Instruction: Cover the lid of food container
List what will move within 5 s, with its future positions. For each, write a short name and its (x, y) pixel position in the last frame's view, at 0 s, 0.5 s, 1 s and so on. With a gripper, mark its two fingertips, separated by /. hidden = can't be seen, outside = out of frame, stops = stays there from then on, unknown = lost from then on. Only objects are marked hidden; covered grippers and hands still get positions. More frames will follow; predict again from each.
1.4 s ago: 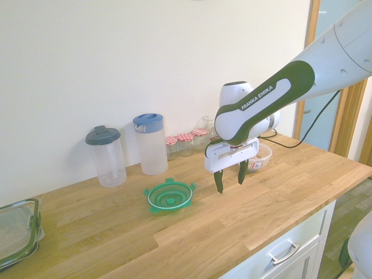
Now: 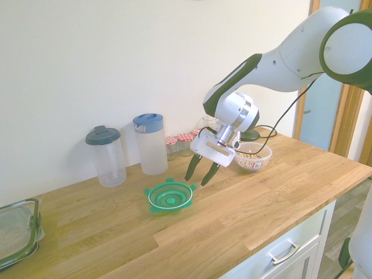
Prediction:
green round lid: (170, 196) (170, 196) (170, 196) (169, 196) (171, 196) (173, 196) (183, 174) (218, 147) (237, 138) (250, 133) (264, 127)
robot gripper: (187, 180)/(202, 185) (172, 187)/(189, 191) (169, 187)/(187, 193) (173, 192)/(188, 194) (178, 193)/(187, 195) (183, 195)/(186, 196) (194, 170)/(196, 170) (225, 139)/(227, 138) (239, 130)/(241, 129) (250, 127)/(250, 125) (260, 124)/(259, 121)

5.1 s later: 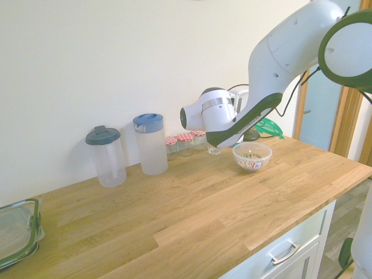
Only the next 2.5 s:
green round lid: (266, 127) (263, 132) (260, 137) (259, 140) (257, 143) (254, 145)
robot gripper: (261, 123)/(260, 121) (258, 128)/(258, 126) (255, 133)/(255, 131) (254, 136)/(254, 134) (251, 141)/(252, 133) (248, 148)/(250, 130)

